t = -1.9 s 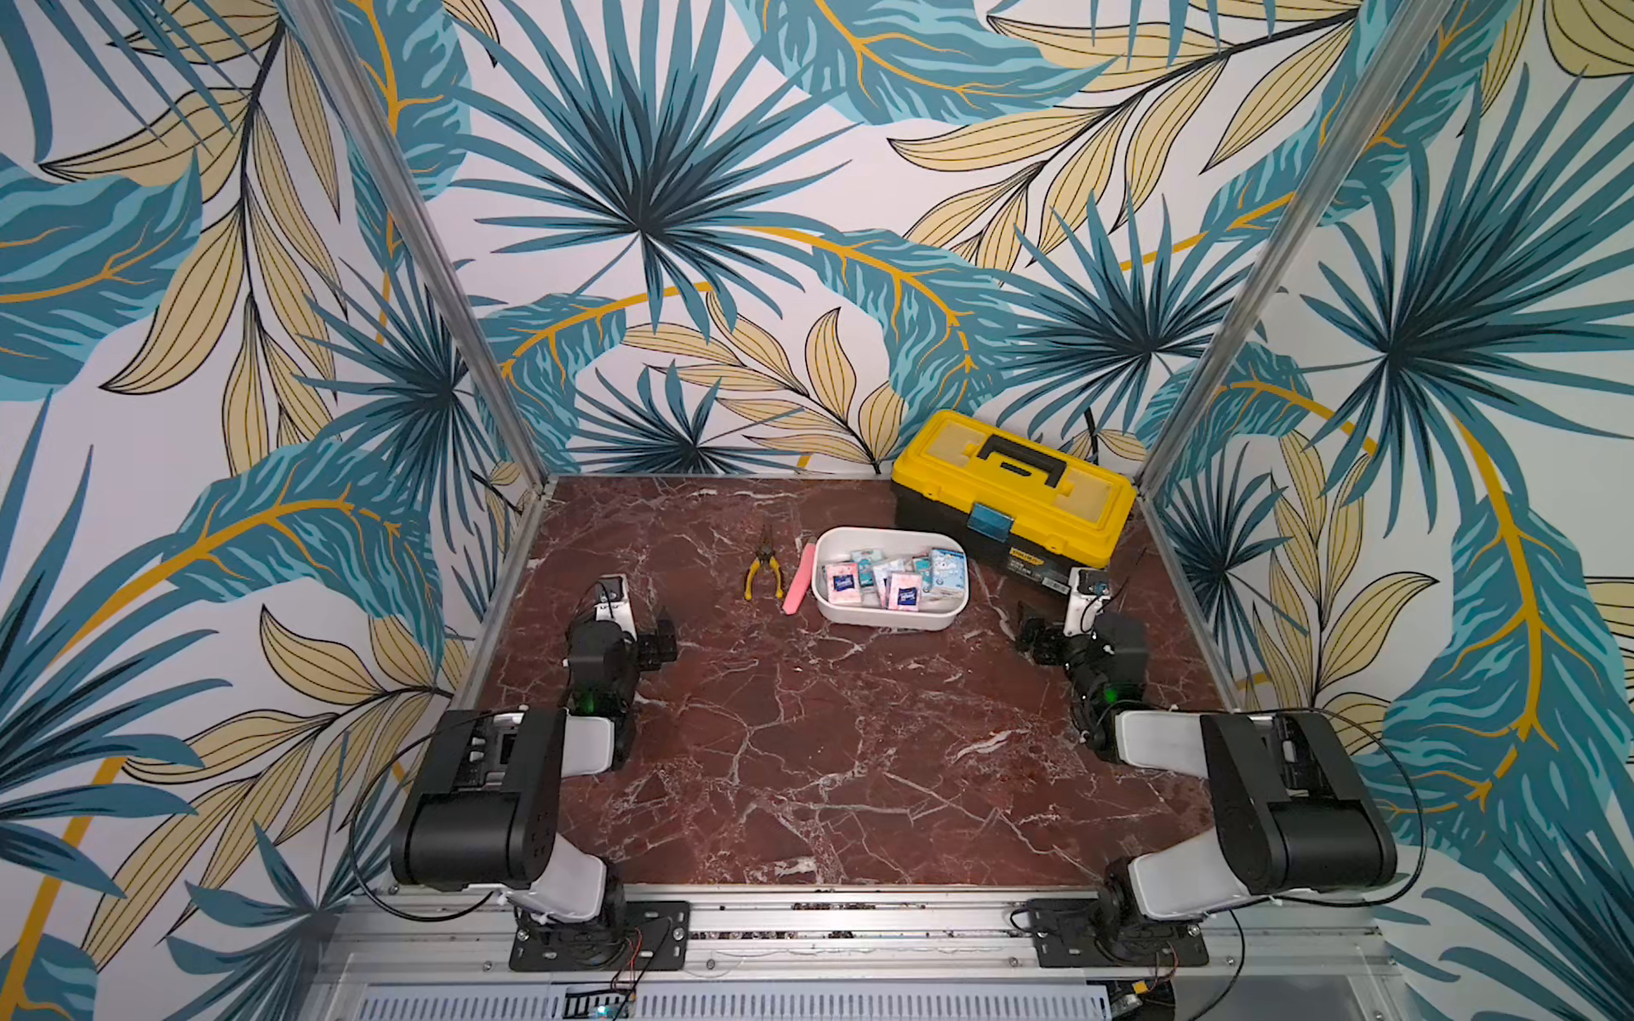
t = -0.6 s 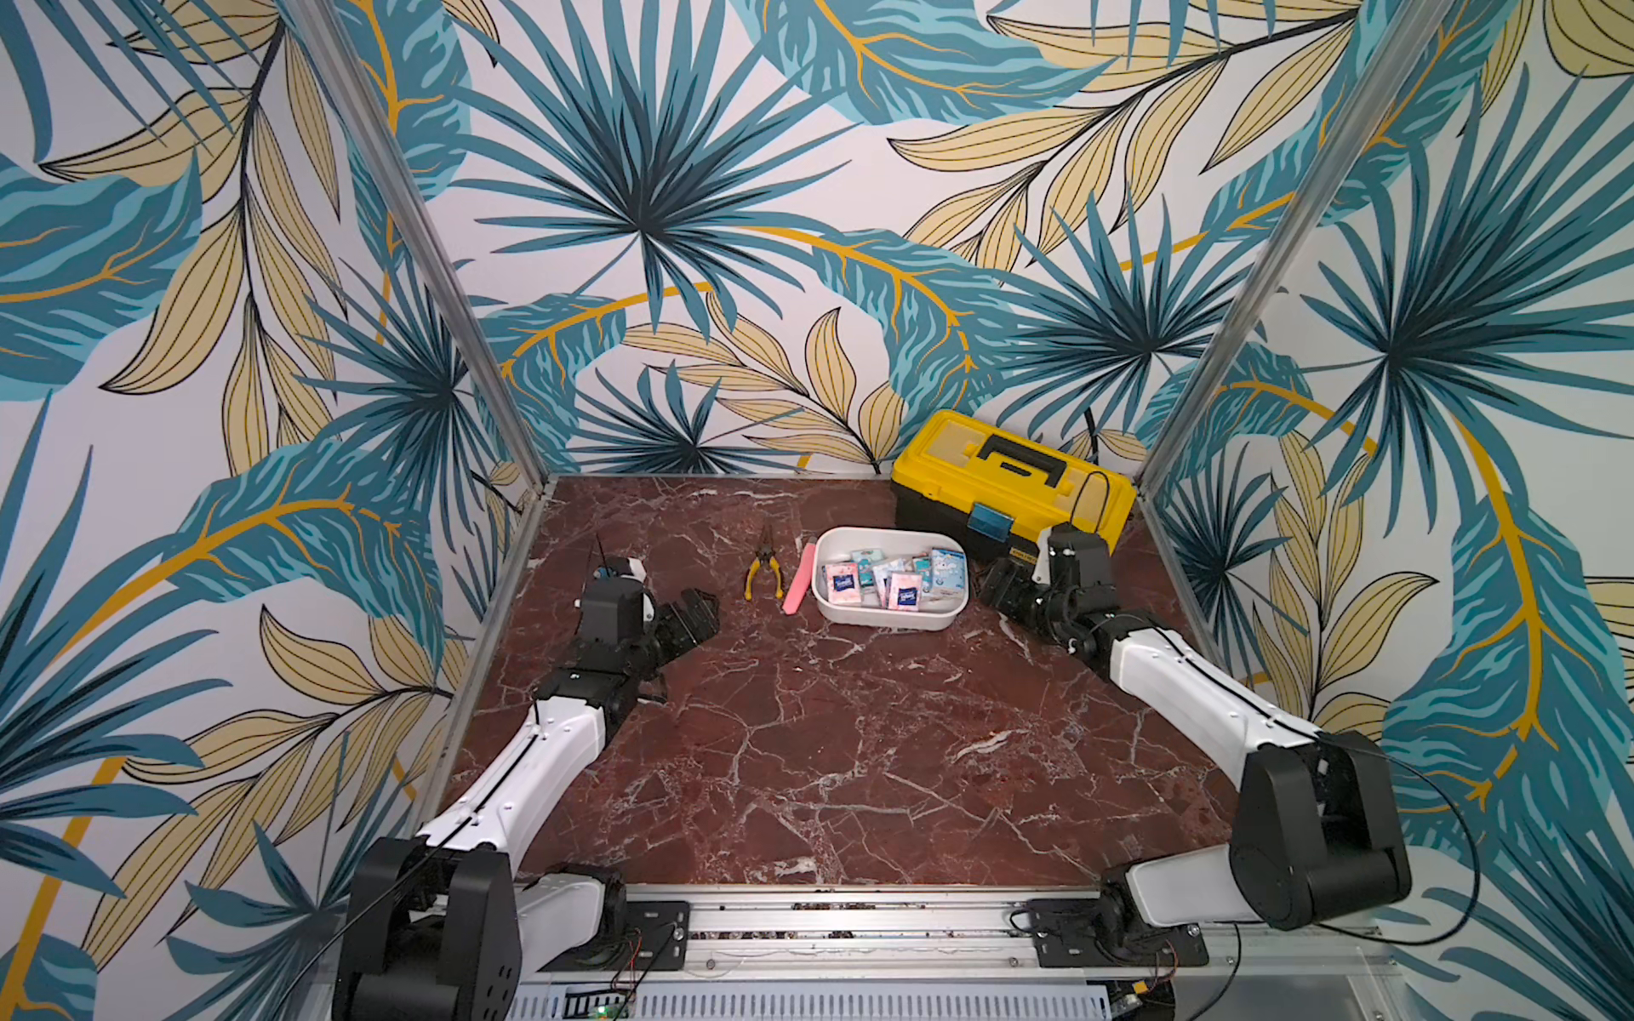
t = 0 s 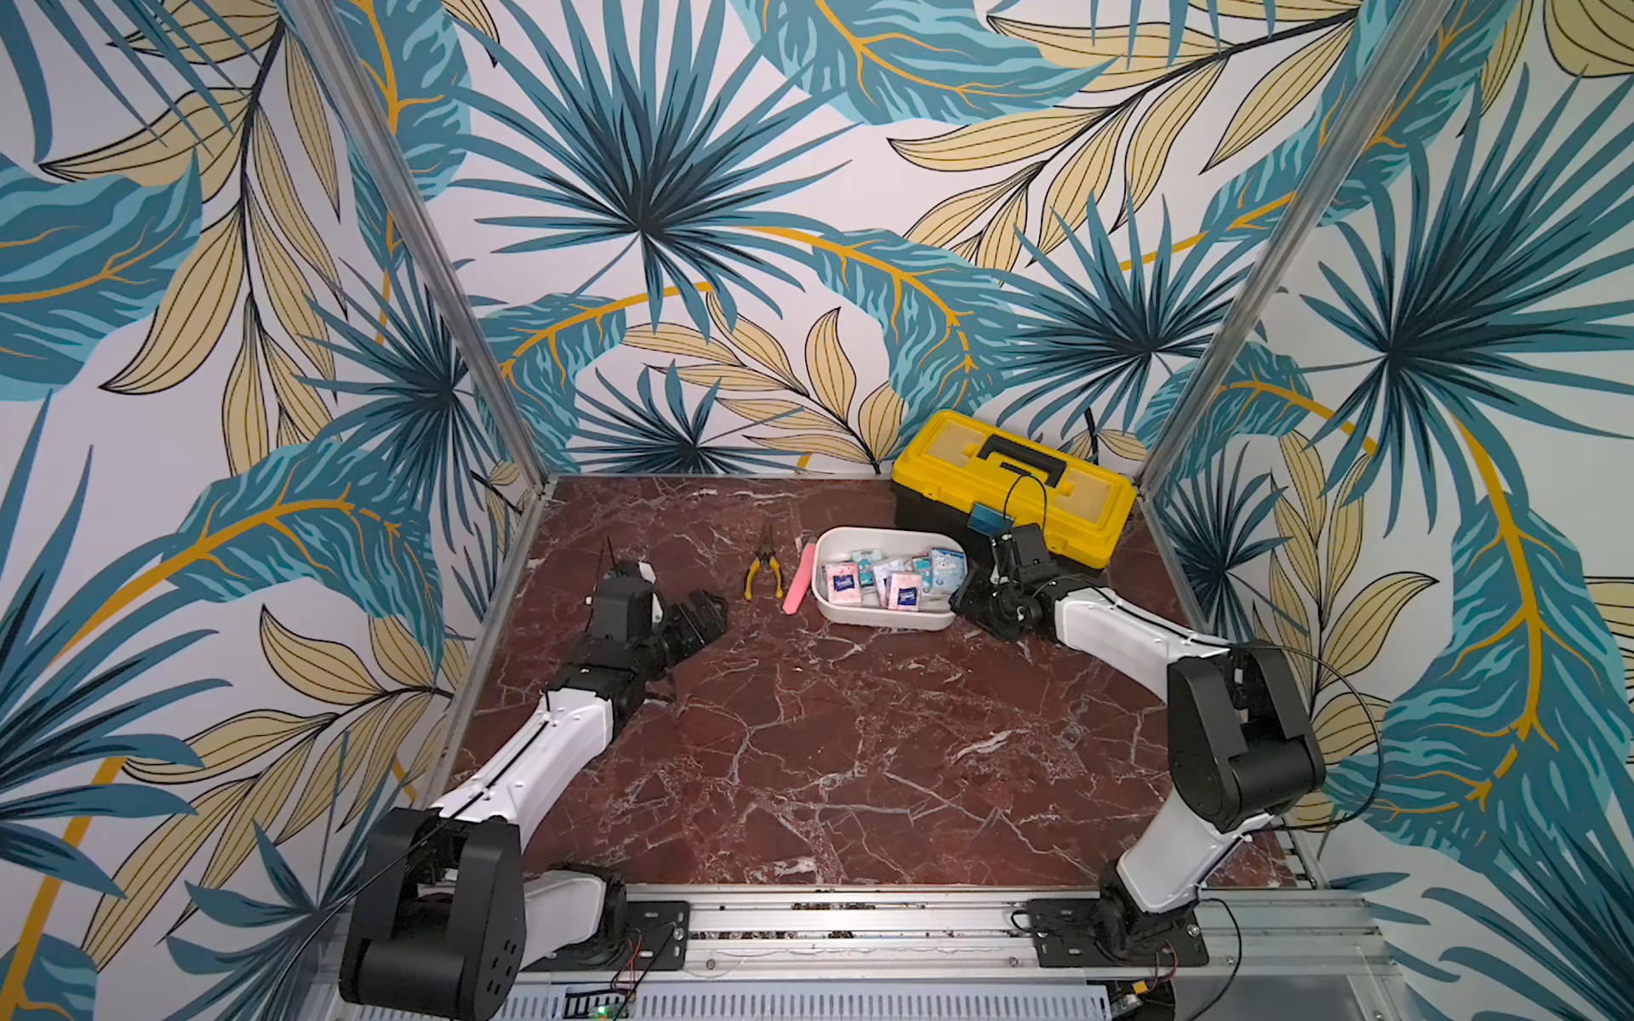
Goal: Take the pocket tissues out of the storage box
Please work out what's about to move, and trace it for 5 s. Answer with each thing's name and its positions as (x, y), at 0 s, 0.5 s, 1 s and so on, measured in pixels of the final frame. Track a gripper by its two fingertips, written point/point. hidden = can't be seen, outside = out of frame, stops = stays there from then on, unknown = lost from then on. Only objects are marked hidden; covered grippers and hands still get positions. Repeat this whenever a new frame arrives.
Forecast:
white storage box: (888, 577) (888, 577) (871, 605) (858, 638) stops
pink tissue pack: (842, 582) (842, 582) (830, 628) (812, 656) (799, 654) (799, 656) (799, 656) (799, 656) (799, 656) (795, 650) (784, 636)
pink tissue pack: (904, 592) (904, 592) (894, 615) (878, 653) (863, 653) stops
light blue tissue pack: (947, 572) (947, 572) (927, 585) (919, 623) stops
teal tissue pack: (922, 569) (922, 569) (901, 590) (894, 625) stops
robot's left gripper: (678, 635)/(725, 603) (679, 639)/(725, 607) (676, 639)/(723, 608) (680, 638)/(728, 608) (720, 641)/(775, 619) (762, 631)/(825, 625) (767, 651)/(822, 645) (777, 649)/(824, 643) (781, 653)/(822, 650) (787, 649)/(819, 647) (771, 623)/(805, 621)
robot's right gripper: (951, 599)/(976, 614) (951, 605)/(964, 613) (947, 613)/(953, 616) (936, 655)/(942, 659) (916, 654)/(930, 667) (939, 639)/(982, 654) (973, 633)/(1040, 640) stops

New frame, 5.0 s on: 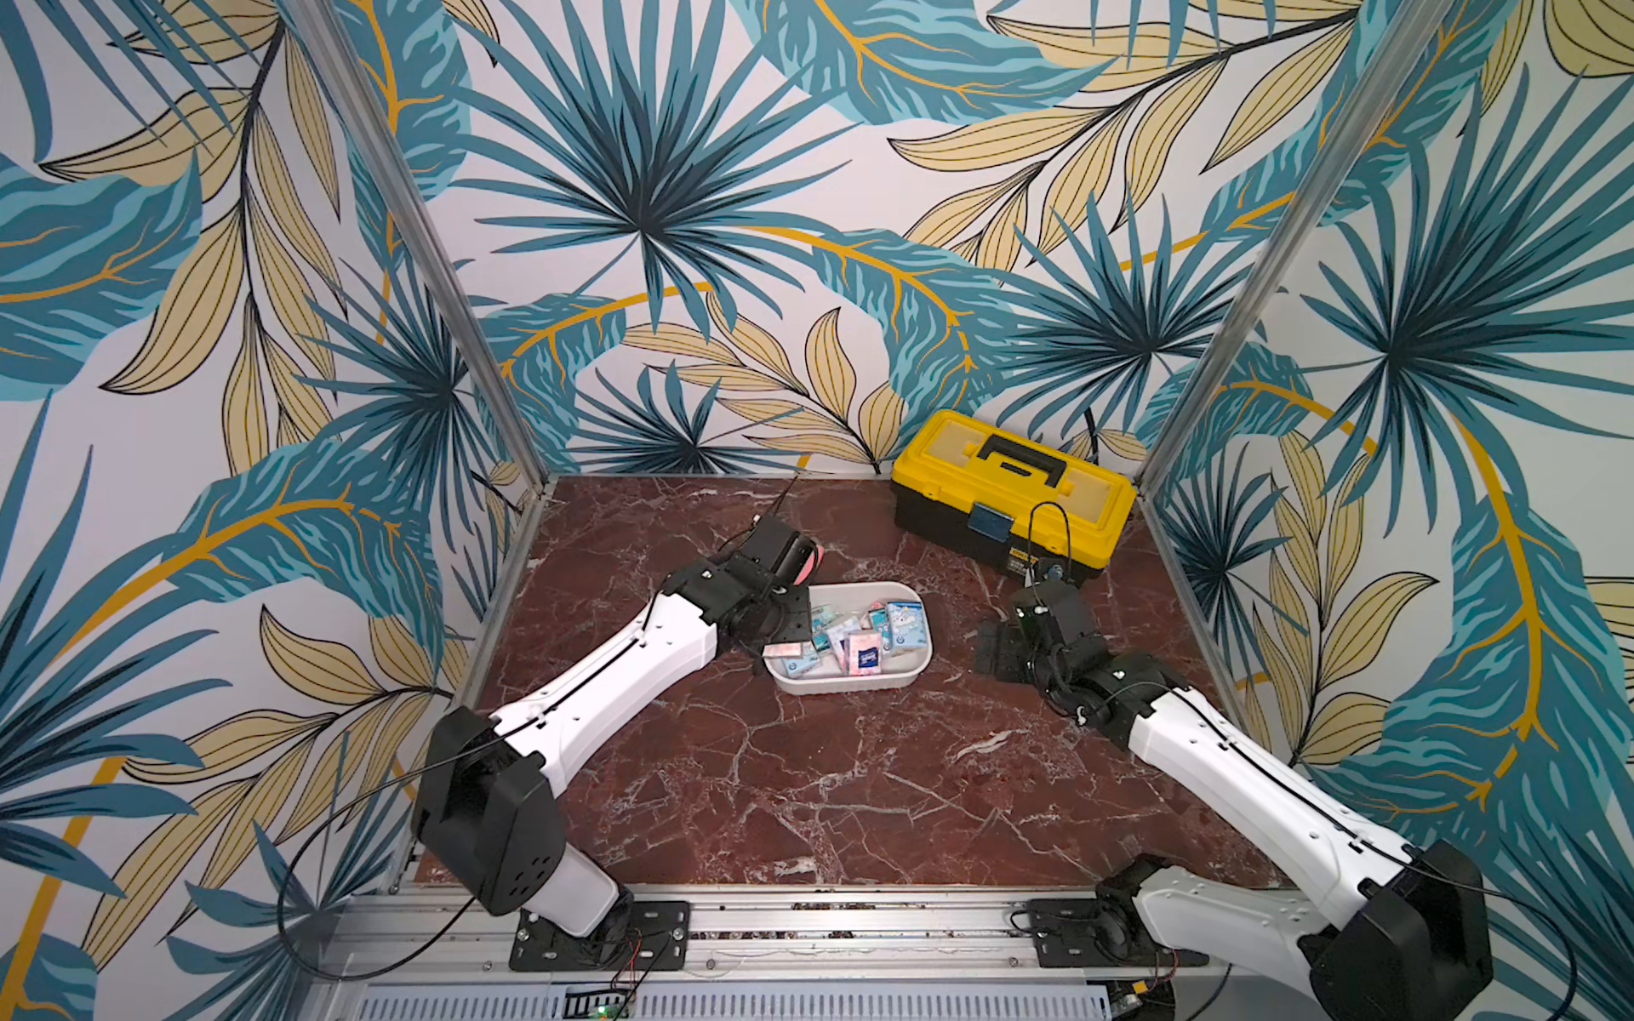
pink tissue pack: (784, 636) (768, 695) (759, 724) stops
robot's left gripper: (771, 623)/(805, 621) (745, 704)/(778, 702) (748, 715)/(782, 713) (739, 718)/(784, 716) (729, 678)/(795, 675) (797, 610)/(865, 613) (830, 623)/(892, 629) (842, 642)/(893, 648) (841, 652)/(885, 657) (845, 653)/(877, 657) (852, 630)/(886, 633)
robot's right gripper: (982, 636)/(1051, 642) (984, 636)/(1054, 644) (990, 638)/(1060, 648) (992, 640)/(1062, 649) (992, 640)/(1062, 649) (996, 635)/(1067, 645) (1005, 641)/(1076, 653) stops

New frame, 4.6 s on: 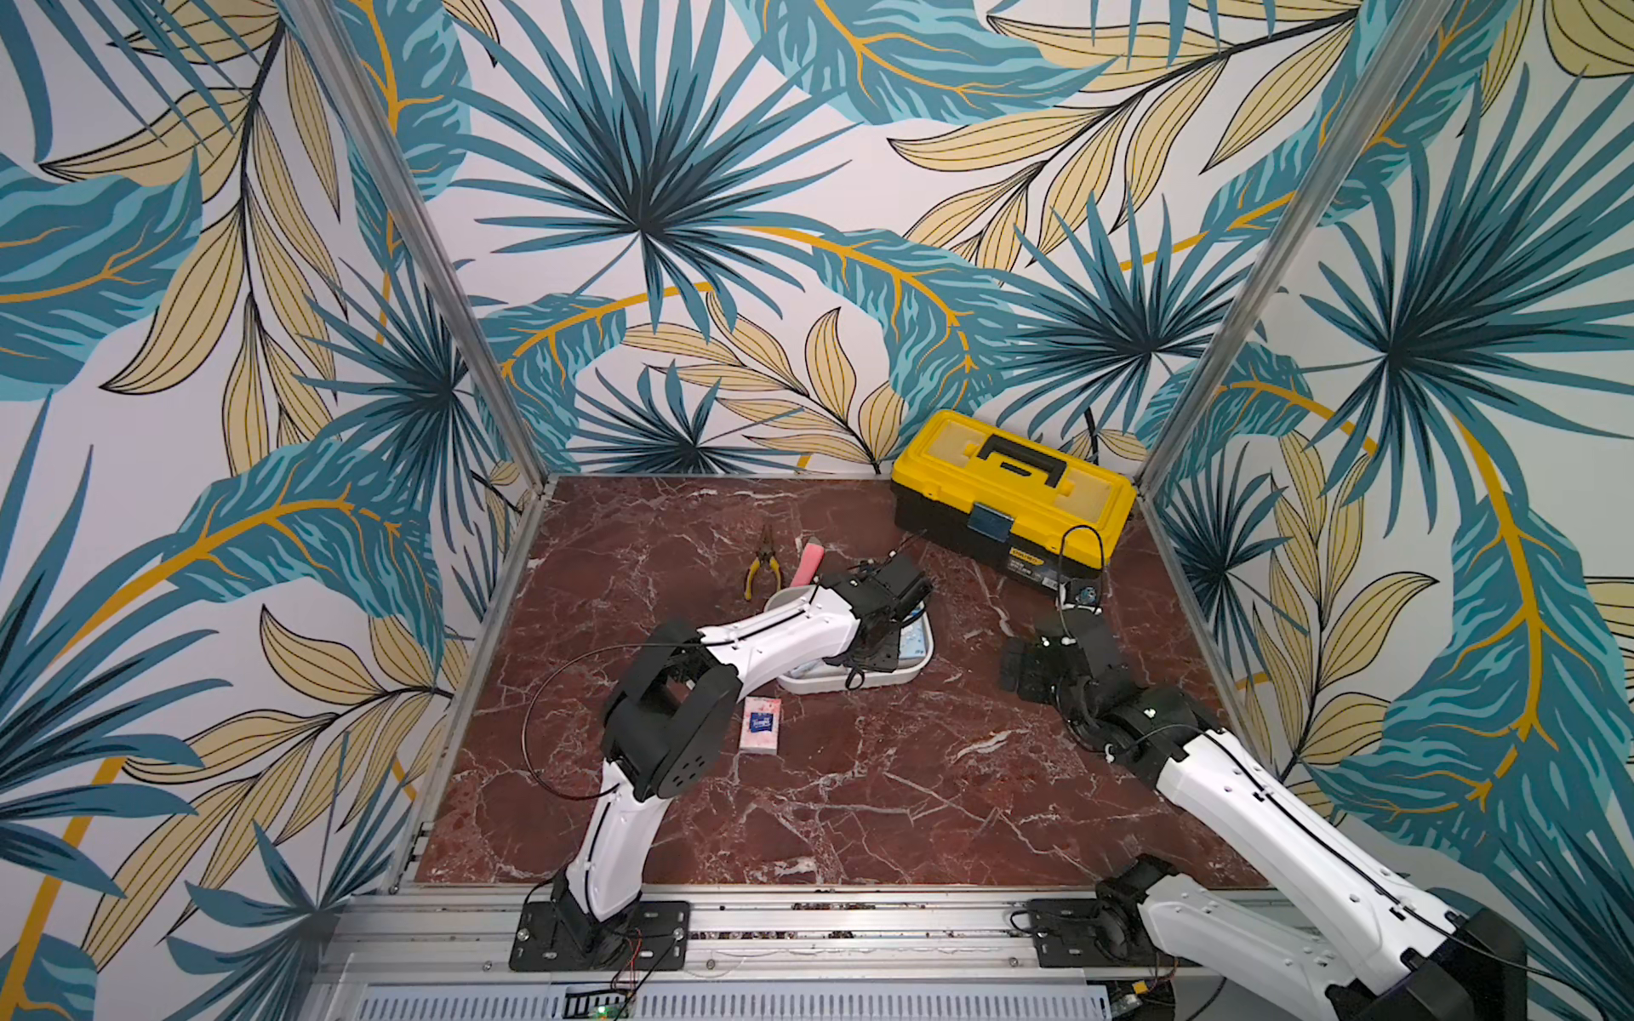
pink tissue pack: hidden hidden (860, 668) (852, 713) (849, 733) stops
robot's left gripper: (846, 651)/(878, 655) (854, 624)/(889, 627) (844, 653)/(879, 657) (836, 713)/(870, 718) (834, 730)/(867, 734) (831, 728)/(868, 733) (822, 725)/(867, 730) (816, 695)/(874, 700) (780, 642)/(851, 647) (717, 623)/(788, 616) (695, 617)/(766, 605)
robot's right gripper: (1009, 649)/(1081, 660) (1011, 648)/(1082, 659) (1013, 647)/(1085, 659) (1017, 653)/(1089, 665) (1022, 658)/(1096, 670) (1024, 658)/(1097, 670) (1028, 659)/(1101, 672) (1026, 655)/(1100, 666) (997, 633)/(1062, 638) (922, 622)/(977, 626) (880, 610)/(932, 611)

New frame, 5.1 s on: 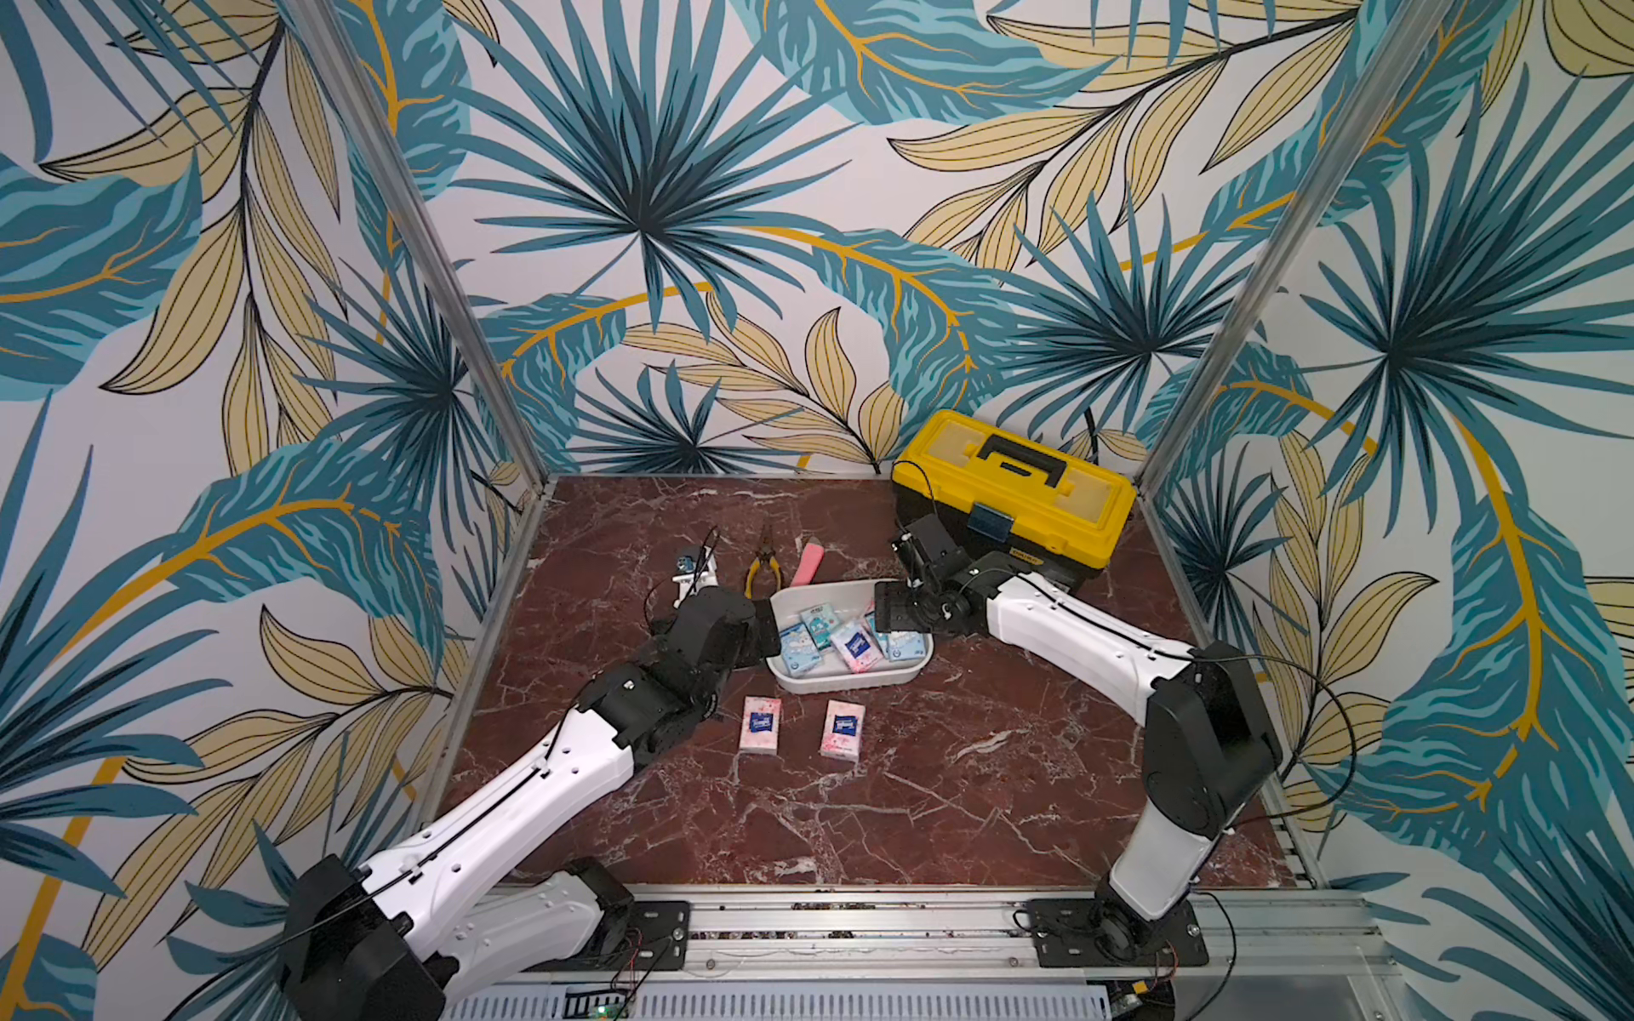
light blue tissue pack: (904, 636) (904, 636) (904, 636) (922, 629) (933, 695) (930, 728) stops
robot's right gripper: (879, 611)/(931, 612) (876, 620)/(920, 621) (884, 624)/(914, 625) (900, 596)/(933, 600) (914, 677)/(947, 682) (909, 710)/(941, 714) (904, 716)/(939, 719) (899, 709)/(948, 712) (888, 637)/(951, 632) (866, 607)/(920, 594) (868, 620)/(912, 606)

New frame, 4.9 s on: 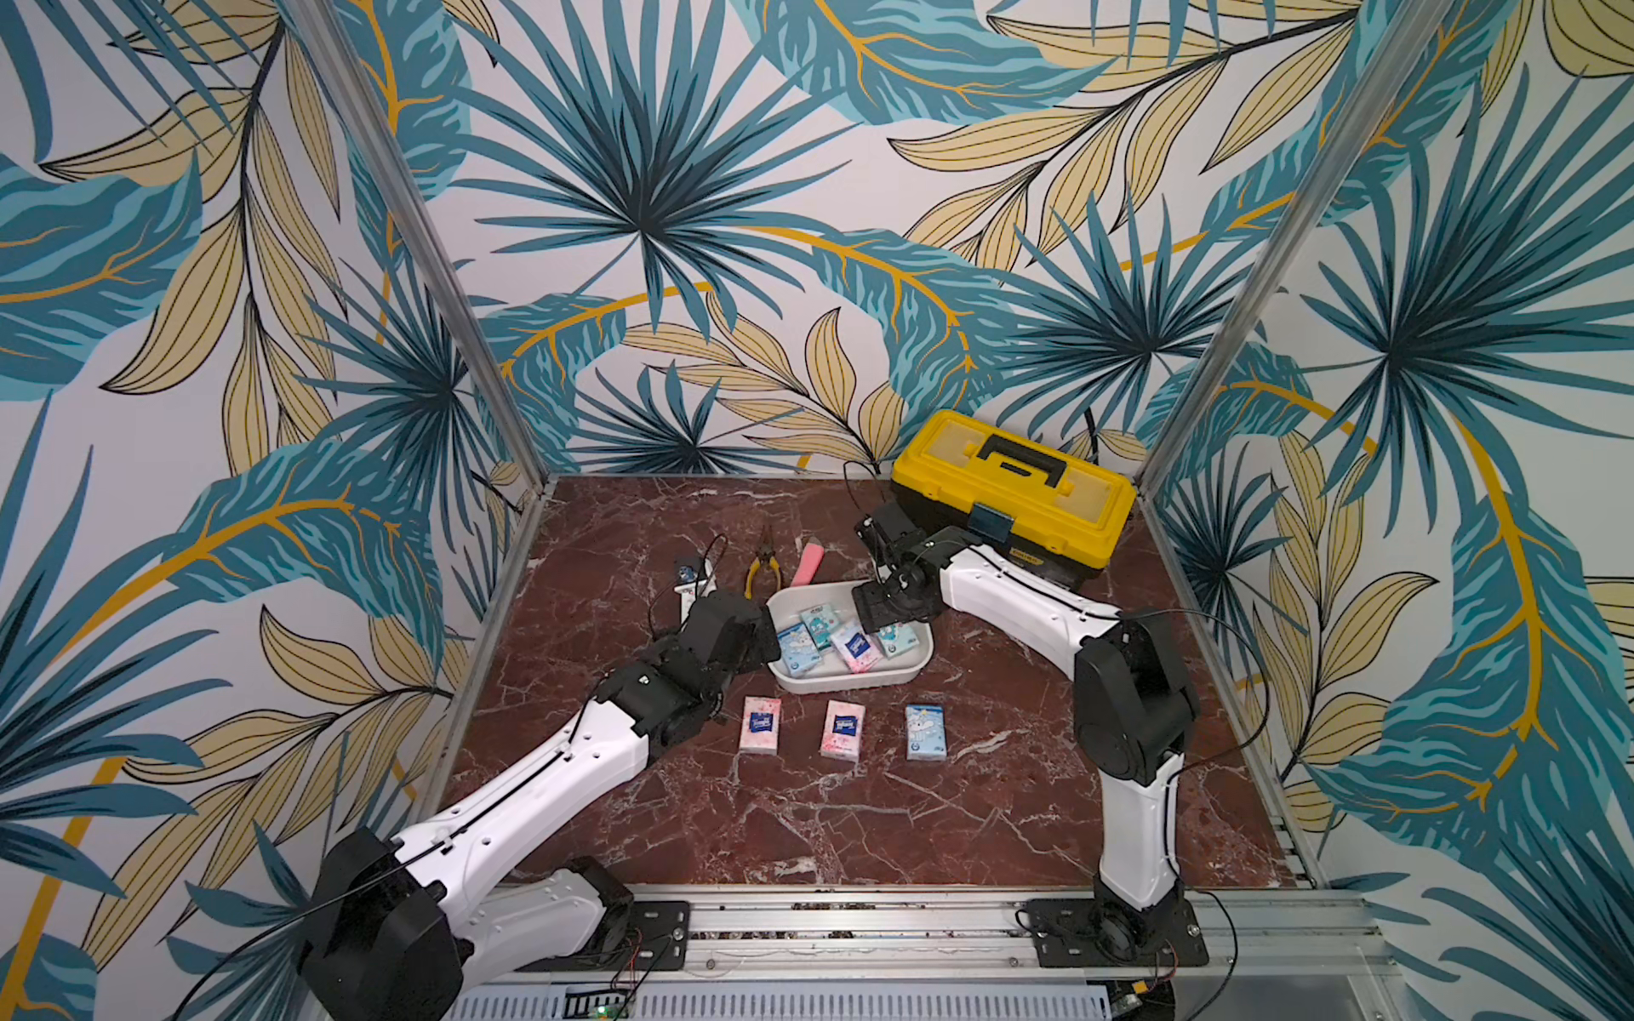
teal tissue pack: (888, 628) (896, 630) (902, 621) (918, 621) (969, 666) (993, 719) stops
robot's left gripper: (694, 631)/(762, 615) (695, 632)/(763, 616) (695, 633)/(763, 616) (696, 633)/(764, 617) (700, 635)/(768, 620) (710, 638)/(777, 624) (710, 637)/(777, 624) (714, 637)/(780, 625) (753, 620)/(820, 612) (811, 626)/(877, 616) (817, 654)/(876, 628)
robot's right gripper: (866, 616)/(913, 602) (871, 630)/(912, 618) (876, 630)/(907, 621) (892, 602)/(927, 595) (947, 656)/(984, 651) (969, 712)/(1006, 708) (966, 723)/(1002, 720) (962, 721)/(1006, 719) (959, 668)/(1020, 668) (983, 635)/(1053, 635) (993, 639)/(1064, 638)

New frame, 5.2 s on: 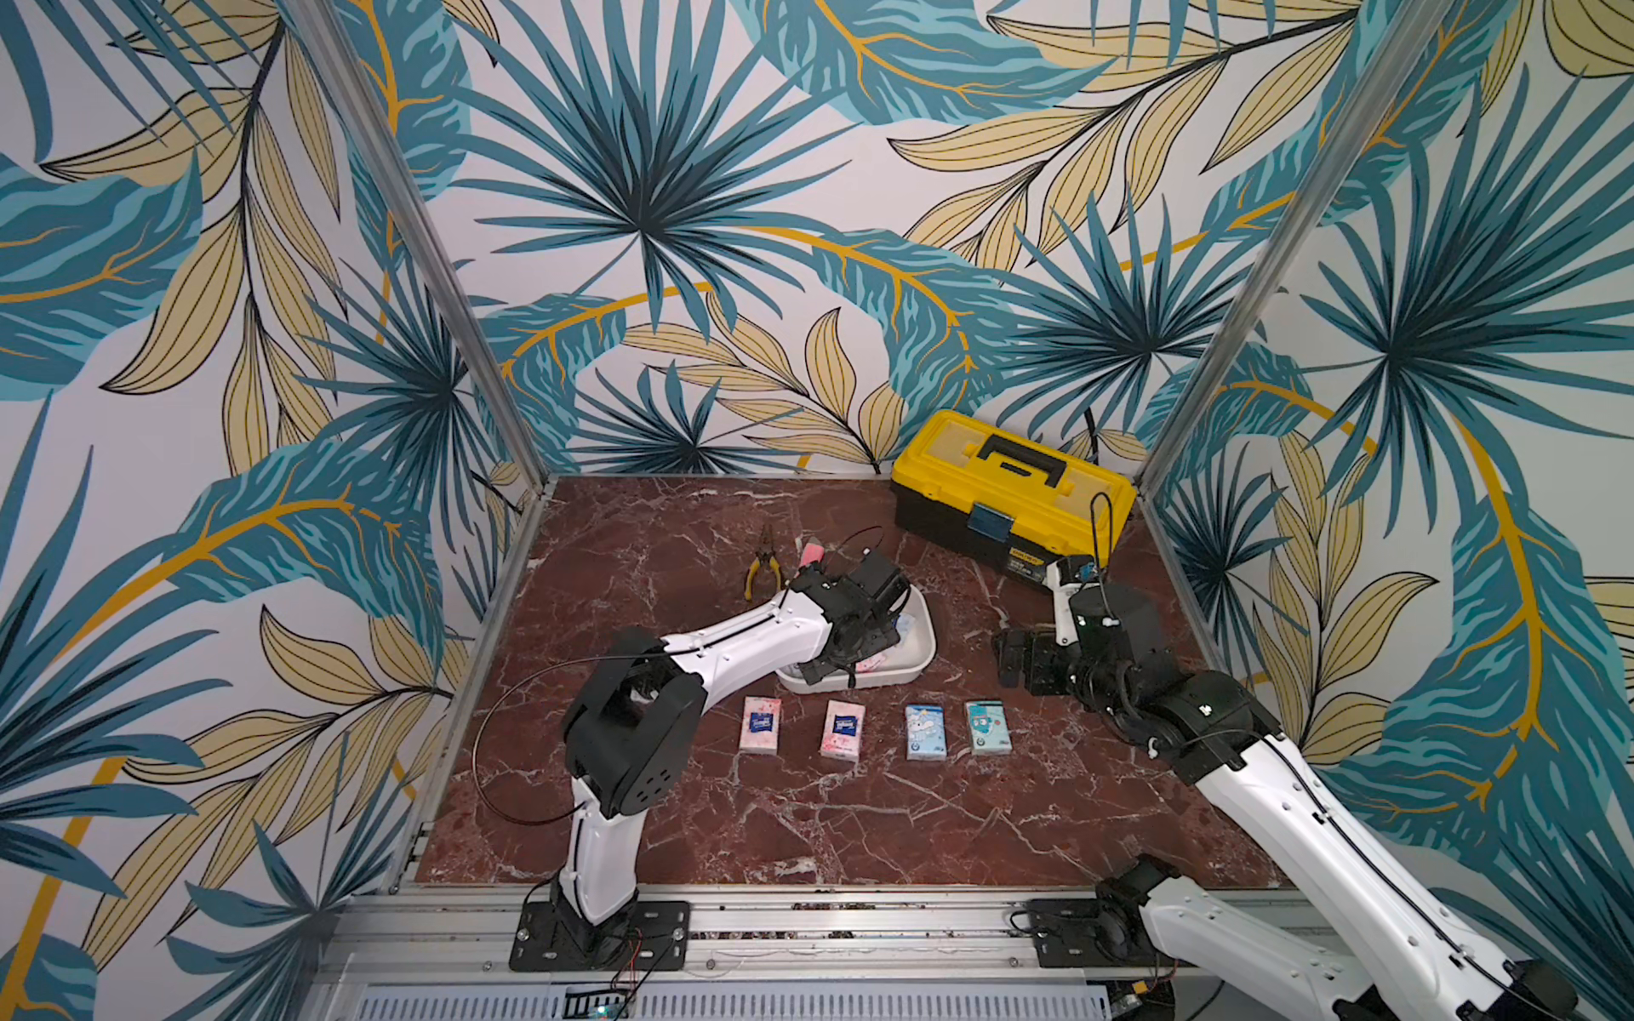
pink tissue pack: (858, 646) hidden hidden hidden (842, 658) (792, 731) (766, 784) (761, 796) stops
robot's left gripper: (821, 663)/(877, 635) (835, 660)/(880, 637) (840, 657)/(869, 644) (851, 632)/(881, 623) (833, 644)/(867, 640) (779, 722)/(815, 722) (751, 785)/(786, 786) (746, 797)/(782, 800) (740, 794)/(788, 798) (716, 776)/(781, 783) (735, 704)/(806, 709)

